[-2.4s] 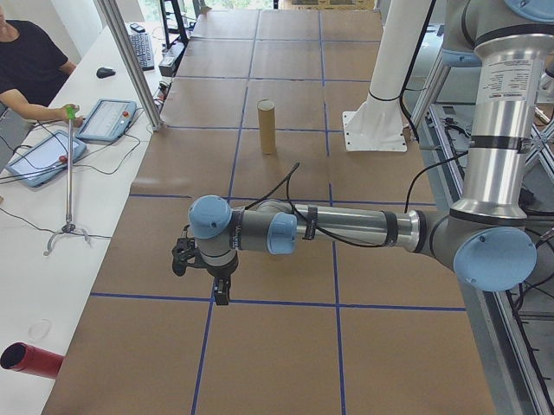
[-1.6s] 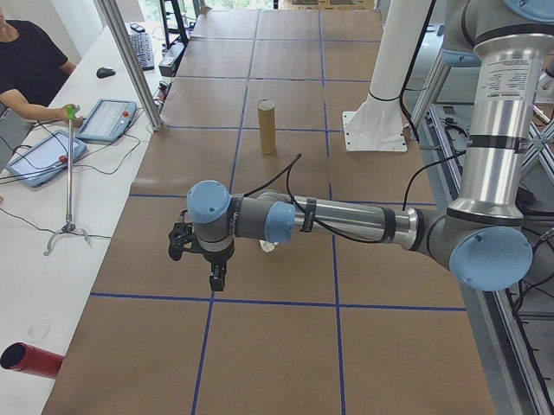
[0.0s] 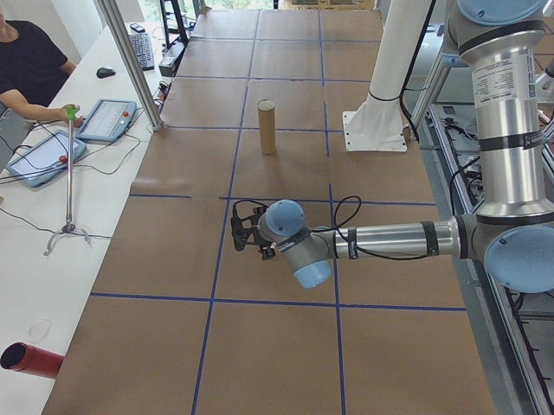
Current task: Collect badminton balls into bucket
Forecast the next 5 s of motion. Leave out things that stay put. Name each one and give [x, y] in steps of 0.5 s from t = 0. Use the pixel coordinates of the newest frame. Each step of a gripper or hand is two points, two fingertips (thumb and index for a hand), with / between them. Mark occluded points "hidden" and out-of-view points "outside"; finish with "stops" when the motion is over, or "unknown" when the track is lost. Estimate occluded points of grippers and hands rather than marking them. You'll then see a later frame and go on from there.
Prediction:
white shuttlecock: [267, 245] [267, 245] [267, 245] [267, 245] [267, 245] [267, 241] [267, 222] [267, 203] [265, 184] [261, 159] [263, 112]
black robot gripper: [267, 259]/[267, 250] [269, 256]/[269, 247] [270, 254]/[271, 244] [270, 251]/[271, 244] [269, 249]/[271, 243] [269, 244]/[271, 238] [269, 224]/[271, 220] [269, 205]/[272, 201] [267, 186]/[271, 182] [262, 159]/[268, 156] [260, 109]/[267, 105]

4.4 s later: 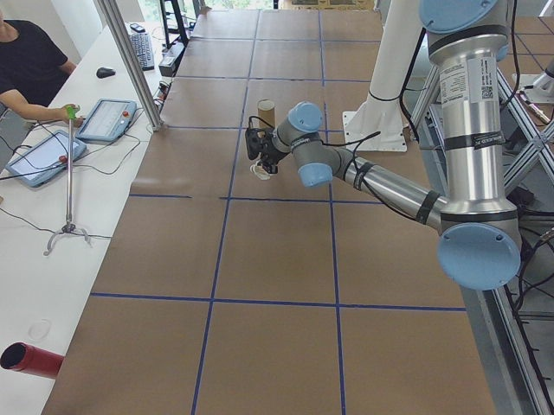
white shuttlecock: [261, 170] [262, 120] [266, 102] [269, 89] [270, 88] [269, 95] [267, 102] stops
black robot gripper: [263, 171]/[268, 169] [260, 117]/[267, 114] [264, 98]/[270, 95] [270, 85]/[273, 82] [271, 83]/[274, 80] [270, 88]/[273, 85] [269, 93]/[273, 90] [259, 95]/[267, 90] [245, 97]/[258, 91] [218, 126]/[236, 117] [207, 172]/[222, 165]
person's hand: [75, 108]/[83, 118] [75, 108]/[83, 118] [75, 108]/[83, 118] [75, 108]/[83, 118] [75, 108]/[83, 118] [75, 108]/[83, 118] [75, 108]/[83, 118] [79, 95]/[85, 102] [85, 78]/[89, 82] [100, 70]/[108, 74] [105, 67]/[115, 71]

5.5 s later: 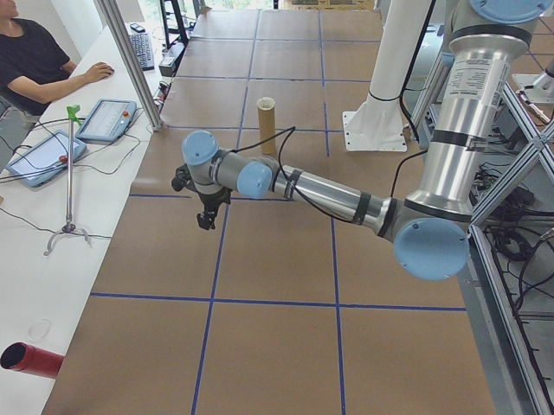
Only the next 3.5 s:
black robot gripper: [203, 229]/[211, 227] [213, 262]/[221, 259] [223, 296]/[230, 291] [230, 314]/[237, 308] [233, 313]/[240, 308] [231, 317]/[238, 312] stops
person's hand: [105, 67]/[114, 71] [110, 57]/[118, 61] [114, 48]/[122, 51] [115, 42]/[122, 44] [112, 41]/[119, 42] [106, 64]/[115, 68] stops

